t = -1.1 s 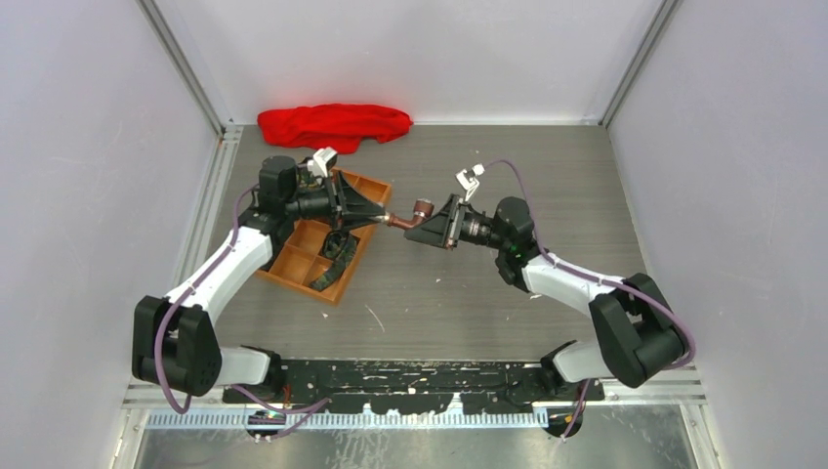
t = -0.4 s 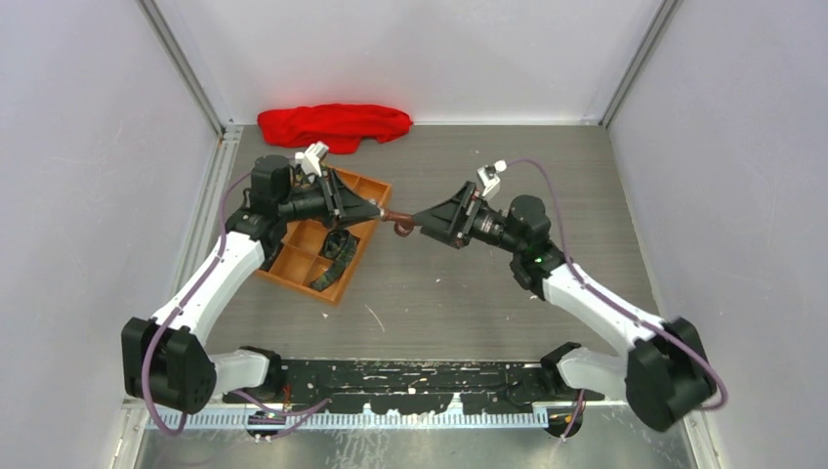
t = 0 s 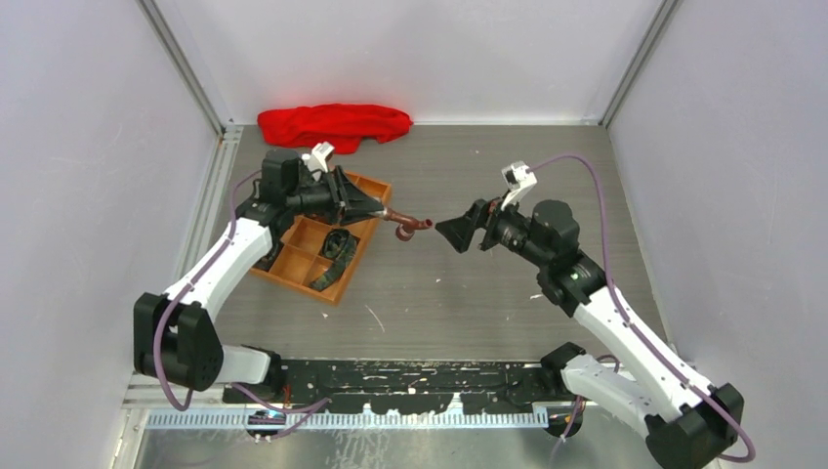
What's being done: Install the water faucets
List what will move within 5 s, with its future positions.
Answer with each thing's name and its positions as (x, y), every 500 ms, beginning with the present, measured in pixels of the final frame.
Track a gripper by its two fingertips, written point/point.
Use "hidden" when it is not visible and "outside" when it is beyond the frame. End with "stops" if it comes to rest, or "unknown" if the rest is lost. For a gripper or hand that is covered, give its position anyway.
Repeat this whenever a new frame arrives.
reddish-brown faucet with metal fitting: (405, 224) (400, 231) (402, 231) (398, 235) (396, 238) (399, 237) (400, 234) (400, 232) (398, 230) (396, 227) (393, 223)
robot's right gripper: (437, 224)/(464, 213) (397, 247)/(424, 212) (407, 232)/(429, 206) (397, 241)/(401, 236) (400, 243)/(399, 250) (413, 228)/(420, 237) (411, 275)/(432, 238) (405, 267)/(420, 228) (403, 243)/(412, 223) (399, 238)/(409, 220) (396, 240)/(404, 227)

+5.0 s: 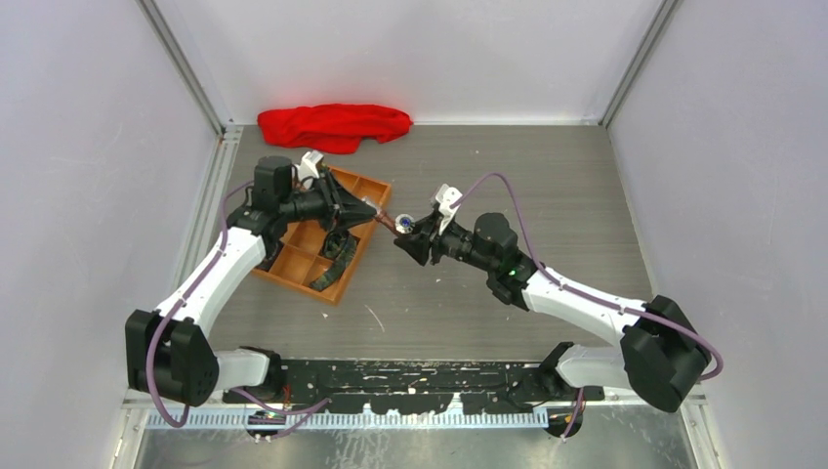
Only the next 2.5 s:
reddish-brown faucet with metal fitting: (393, 223) (394, 225) (466, 202) (510, 205) stops
robot's left gripper: (373, 216)/(376, 211) (378, 211)/(378, 211) (379, 212)/(379, 212) (375, 222)/(378, 219) (360, 228)/(378, 211) (348, 231)/(369, 221)
robot's right gripper: (395, 240)/(403, 228) (401, 233)/(405, 229) (475, 206)/(479, 207) (510, 192)/(527, 212) (548, 157)/(577, 182) (557, 175)/(592, 198)

